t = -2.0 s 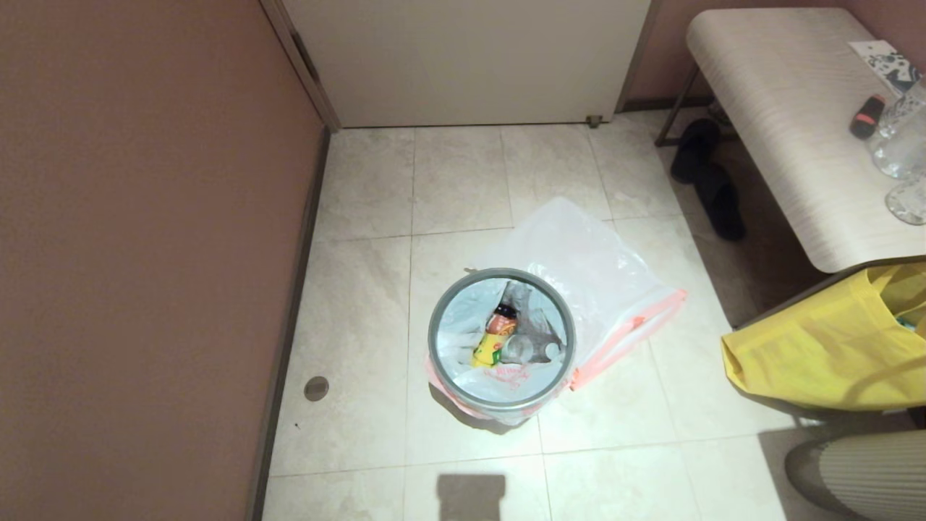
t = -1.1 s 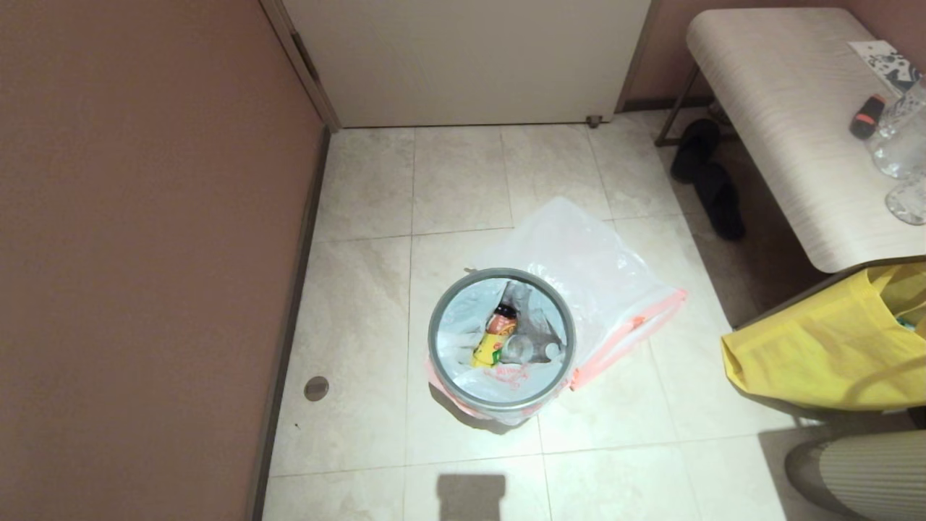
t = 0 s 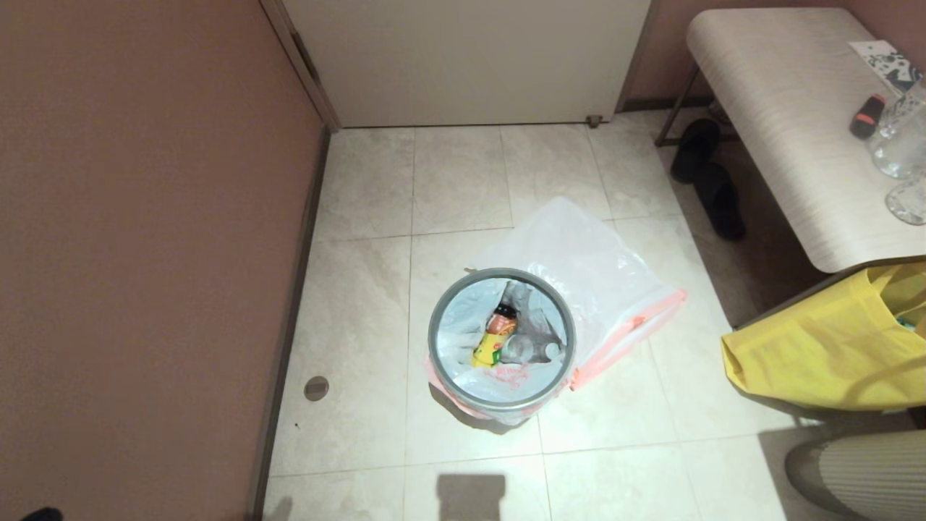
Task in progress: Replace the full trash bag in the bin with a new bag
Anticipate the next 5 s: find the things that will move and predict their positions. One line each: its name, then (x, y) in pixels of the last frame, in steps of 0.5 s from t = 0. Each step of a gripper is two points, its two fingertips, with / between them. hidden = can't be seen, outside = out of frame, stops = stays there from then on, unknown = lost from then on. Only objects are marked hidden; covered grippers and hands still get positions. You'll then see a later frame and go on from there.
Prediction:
gray bin rim ring: (502, 339) (502, 339) (502, 339) (502, 339) (502, 339) (502, 339) (506, 361) (505, 355) (492, 340) (436, 332) (331, 327)
round trash bin: (501, 346) (501, 346) (501, 346) (501, 346) (501, 346) (501, 346) (504, 367) stops
full white trash bag: (501, 346) (501, 346) (501, 346) (501, 346) (501, 346) (501, 346) (504, 367) stops
robot's left gripper: (50, 511)/(52, 512) (193, 426)/(194, 426) (340, 414)/(342, 414) (391, 412)/(407, 413) (395, 384)/(441, 383) (397, 368)/(448, 363) (424, 363)/(426, 363) (422, 354)/(424, 354) (411, 336)/(413, 336) (358, 330)/(360, 329) (242, 343)/(245, 342)

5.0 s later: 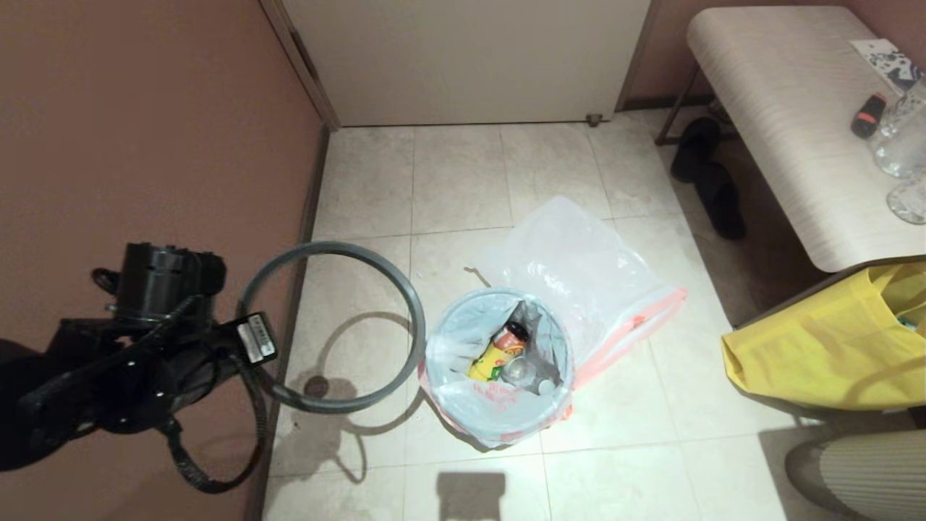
gray bin rim ring: (331, 327) (325, 372) (340, 423) (339, 425) (347, 428) (369, 430) (385, 433) stops
robot's left gripper: (242, 343)/(245, 342) (241, 387)/(244, 386) (274, 431)/(276, 430) (286, 433)/(288, 432) (285, 442)/(286, 441) (273, 433)/(305, 427) (265, 434)/(321, 425) (307, 397)/(373, 395) (326, 384)/(393, 383) (355, 378)/(389, 378) (375, 396)/(376, 396)

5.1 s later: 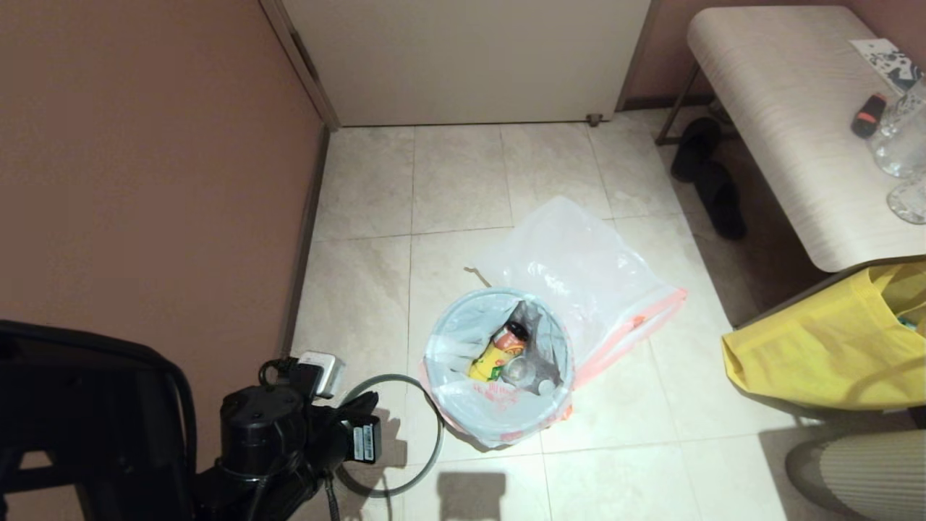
robot's left gripper: (370, 398)/(371, 398) (332, 372)/(334, 372) (326, 379)/(327, 379) (362, 403)/(363, 403) (384, 425)/(385, 425) (362, 418)/(363, 418) (328, 356)/(329, 356) (161, 325)/(163, 324) outside outside outside

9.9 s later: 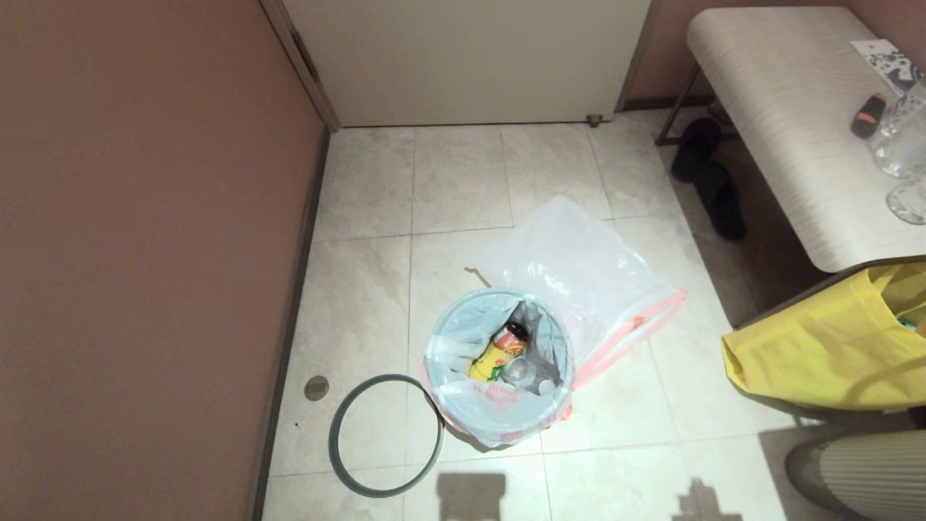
robot's right gripper: outside outside outside (795, 409)/(796, 409) (679, 426)/(680, 427) (613, 411)/(615, 411) (581, 423)/(596, 422) (564, 423)/(601, 421) (560, 407)/(604, 407) (558, 405)/(605, 405) (557, 413)/(604, 411)

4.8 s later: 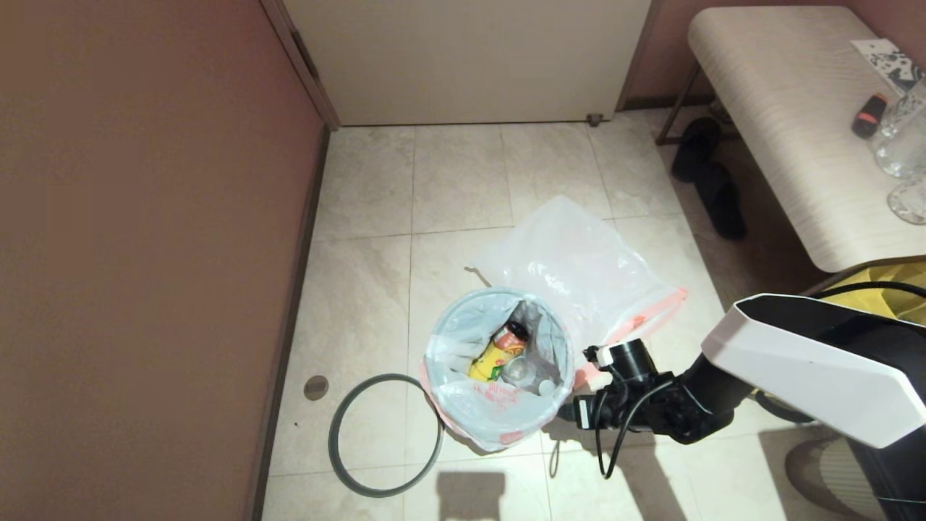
round trash bin: (499, 368) (497, 365) (495, 363) (493, 360) (492, 357) (493, 357) (496, 356) (498, 356) (498, 356) (494, 354) (489, 352)
robot's right gripper: (558, 412)/(605, 410) (551, 401)/(597, 399) (550, 392)/(596, 393) (546, 392)/(591, 392) (547, 395)/(594, 392) (557, 384)/(605, 382) (574, 369)/(623, 370) (568, 370)/(617, 370) (560, 374)/(608, 372) (554, 369)/(600, 364) (549, 359)/(593, 349)

